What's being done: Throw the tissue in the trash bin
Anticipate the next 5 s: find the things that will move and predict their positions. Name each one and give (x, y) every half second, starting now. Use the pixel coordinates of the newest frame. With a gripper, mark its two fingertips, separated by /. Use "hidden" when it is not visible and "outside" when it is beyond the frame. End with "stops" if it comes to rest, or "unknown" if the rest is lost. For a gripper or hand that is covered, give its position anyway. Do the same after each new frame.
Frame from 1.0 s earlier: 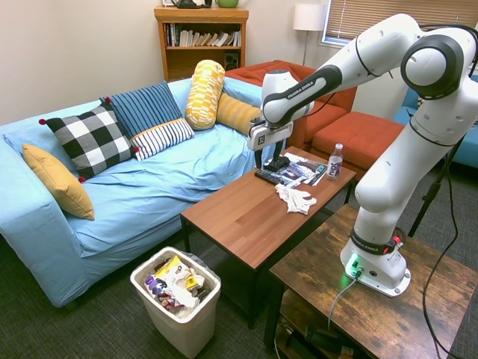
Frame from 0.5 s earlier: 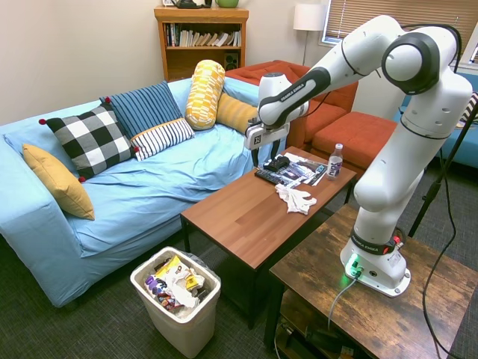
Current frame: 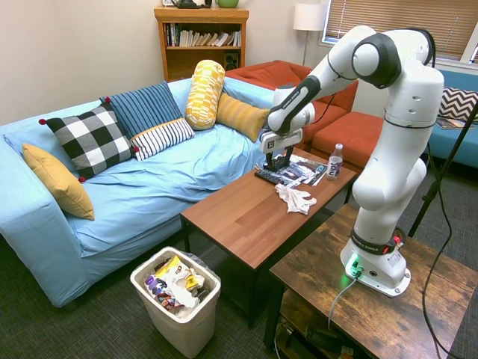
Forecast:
crumpled white tissue: (295, 199) (295, 199) (295, 199) (295, 199) (295, 199) (295, 199) (294, 197) (285, 191) (249, 191) (214, 229) (199, 260)
white gripper with black fingers: (270, 169)/(287, 164) (278, 181)/(293, 177) (279, 188)/(294, 185) (281, 194)/(296, 191) (284, 197)/(298, 194) (288, 197)/(297, 194) (288, 194)/(295, 191) (281, 187)/(284, 185) (245, 187)/(248, 186) (207, 224)/(210, 221) (191, 254)/(194, 251)

